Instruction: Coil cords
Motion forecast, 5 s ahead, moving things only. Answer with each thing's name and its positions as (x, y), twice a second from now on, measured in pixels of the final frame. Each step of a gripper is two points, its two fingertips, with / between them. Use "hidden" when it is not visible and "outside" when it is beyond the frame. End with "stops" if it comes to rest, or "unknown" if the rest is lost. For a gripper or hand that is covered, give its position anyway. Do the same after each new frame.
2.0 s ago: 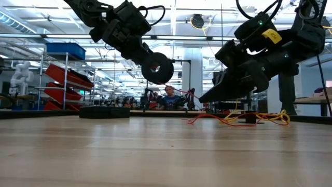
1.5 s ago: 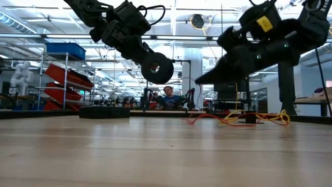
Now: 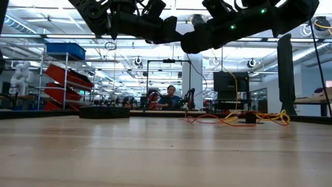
black spool: (192, 43) (193, 42) (195, 41) (196, 39) (197, 41) (194, 54) (184, 73) (184, 75) (189, 65) (192, 53) (195, 41)
robot's left gripper: (184, 39)/(184, 39) (184, 39)/(184, 39) (186, 38)/(186, 38) (187, 37)/(187, 37) (188, 36)/(188, 36) (185, 54)/(185, 54) (176, 73)/(176, 73) (178, 64)/(178, 64) (183, 54)/(183, 54) (187, 44)/(187, 44) (185, 39)/(185, 39)
robot's right gripper: (183, 46)/(183, 46) (205, 66)/(206, 65) (209, 80)/(213, 78) (204, 81)/(207, 80) (201, 80)/(201, 80) (203, 86)/(203, 86) (201, 86)/(201, 86) (187, 66)/(187, 66) (186, 60)/(186, 60) (187, 55)/(187, 55) (186, 52)/(187, 52)

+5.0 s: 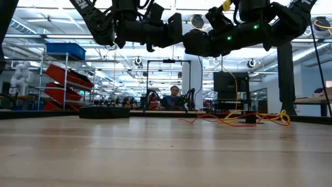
black spool: (195, 41) (195, 41) (196, 40) (197, 40) (198, 36) (201, 26) (202, 21) (202, 25) (203, 28) stops
red cord: (223, 104) (223, 104) (223, 103) (224, 102) (223, 101) (223, 98) stops
robot's left gripper: (185, 39)/(185, 39) (186, 38)/(186, 38) (186, 38)/(186, 38) (187, 38)/(187, 38) (188, 37)/(188, 37) (191, 30)/(191, 30) (191, 20)/(191, 20) (192, 28)/(192, 28) (193, 31)/(193, 31) stops
robot's right gripper: (186, 52)/(187, 52) (188, 51)/(188, 51) (188, 47)/(189, 47) (188, 43)/(189, 43) (188, 44)/(188, 44) (188, 58)/(188, 58) (193, 69)/(193, 69) (193, 66)/(195, 66) (200, 52)/(202, 52) (203, 59)/(204, 59) (203, 62)/(203, 62)

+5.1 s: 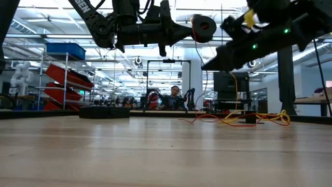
black spool: (203, 29) (203, 45) (188, 57) (179, 78) (190, 73) (198, 63) (201, 59) (203, 49) (199, 41) (195, 41) (186, 56)
red cord: (221, 98) (221, 103) (219, 106) (218, 108) (219, 106) (222, 104) (223, 103) (224, 101) (224, 99) (223, 98) (222, 101)
robot's left gripper: (193, 31)/(193, 31) (194, 44)/(194, 44) (181, 54)/(181, 54) (174, 70)/(174, 70) (183, 65)/(183, 65) (190, 57)/(190, 57) (192, 55)/(192, 55) (193, 47)/(193, 47) (189, 39)/(189, 39) (188, 39)/(188, 39) (177, 56)/(177, 56)
robot's right gripper: (203, 67)/(203, 67) (208, 80)/(208, 80) (211, 85)/(211, 85) (203, 77)/(203, 77) (196, 59)/(196, 59) (192, 55)/(192, 55) (191, 65)/(191, 65) (191, 71)/(192, 70) (193, 71)/(194, 71) (194, 77)/(194, 77) (198, 78)/(198, 78)

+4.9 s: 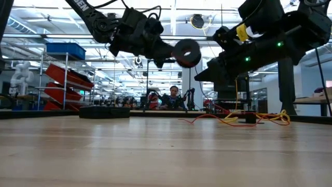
black spool: (187, 53) (182, 68) (187, 76) (191, 61) (193, 56) (196, 52) (198, 50) (198, 50) (198, 50) (196, 57) (189, 75)
red cord: (223, 101) (222, 103) (223, 103) (222, 97) (217, 96) (213, 97) (212, 97) (212, 97) (212, 97) (212, 99) (212, 104)
robot's left gripper: (180, 52)/(180, 52) (175, 64)/(175, 64) (181, 70)/(181, 70) (185, 56)/(185, 56) (185, 51)/(185, 51) (187, 51)/(187, 51) (188, 52)/(188, 52) (189, 52)/(189, 52) (189, 51)/(189, 51) (190, 51)/(190, 51) (185, 69)/(185, 69)
robot's right gripper: (196, 79)/(196, 79) (202, 73)/(202, 73) (199, 67)/(199, 67) (192, 53)/(192, 53) (186, 59)/(186, 59) (184, 62)/(184, 61) (191, 73)/(192, 72) (195, 83)/(196, 83) (199, 93)/(200, 92) (203, 98)/(203, 98) (207, 103)/(207, 103)

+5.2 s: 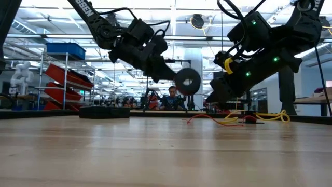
black spool: (187, 82) (184, 89) (186, 92) (195, 77) (201, 70) (204, 66) (208, 60) (205, 54) (198, 54) (190, 55) (185, 59)
red cord: (212, 105) (211, 105) (212, 103) (214, 98) (215, 97) (216, 97) (219, 96) (222, 93) (219, 91) (216, 91) (214, 91)
robot's left gripper: (180, 79)/(180, 79) (174, 93)/(174, 93) (179, 86)/(179, 86) (187, 67)/(187, 67) (192, 64)/(192, 64) (195, 61)/(195, 61) (197, 61)/(197, 61) (197, 56)/(197, 56) (190, 57)/(190, 57) (180, 61)/(180, 61) (179, 62)/(179, 62)
robot's right gripper: (208, 102)/(208, 102) (206, 98)/(206, 98) (196, 80)/(196, 80) (193, 64)/(193, 64) (195, 66)/(195, 66) (190, 73)/(190, 73) (198, 80)/(198, 80) (206, 81)/(207, 81) (215, 82)/(215, 82) stops

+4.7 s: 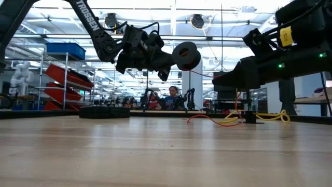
black spool: (186, 56) (185, 62) (185, 62) (183, 74) (197, 83) (206, 67) (206, 48) (206, 49) (205, 50) (204, 56) (203, 64)
red cord: (214, 90) (214, 92) (214, 92) (211, 91) (211, 89) (211, 85) (210, 79) (209, 79) (209, 79) (210, 81) (212, 83)
robot's left gripper: (179, 60)/(179, 60) (178, 65)/(178, 65) (178, 65)/(178, 65) (175, 74)/(175, 74) (191, 83)/(191, 83) (197, 63)/(197, 63) (197, 42)/(197, 42) (198, 36)/(198, 36) (195, 45)/(195, 45) (194, 48)/(194, 48) (194, 57)/(194, 57)
robot's right gripper: (214, 82)/(214, 82) (213, 82)/(213, 82) (213, 82)/(213, 82) (213, 71)/(213, 71) (204, 57)/(204, 57) (193, 49)/(193, 49) (193, 50)/(193, 50) (191, 49)/(191, 49) (195, 58)/(195, 58) (199, 54)/(199, 54) (206, 55)/(206, 55)

